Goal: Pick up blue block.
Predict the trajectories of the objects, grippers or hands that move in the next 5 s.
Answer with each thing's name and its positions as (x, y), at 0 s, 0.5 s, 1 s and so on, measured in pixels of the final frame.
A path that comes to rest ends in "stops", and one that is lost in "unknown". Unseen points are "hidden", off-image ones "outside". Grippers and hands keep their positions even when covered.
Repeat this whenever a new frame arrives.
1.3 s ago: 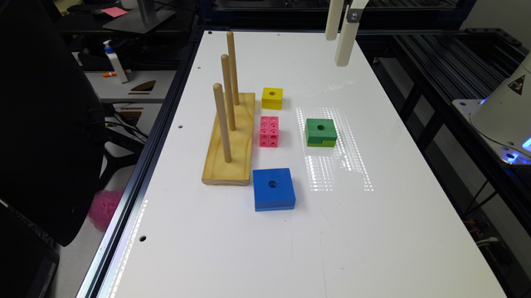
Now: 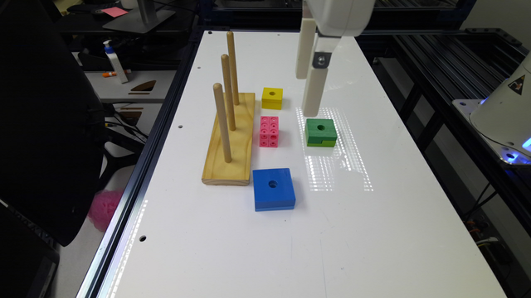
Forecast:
gripper: (305, 91) (306, 97) (300, 118) (295, 142) (289, 157) (286, 157) (279, 168) (280, 174) (271, 181) stops

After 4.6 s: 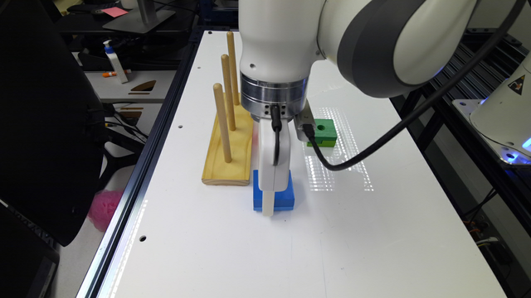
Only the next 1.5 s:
blue square block: (273, 190) (273, 186) (275, 164) (277, 142)
gripper: (271, 183) (271, 180) (271, 162) (273, 140)

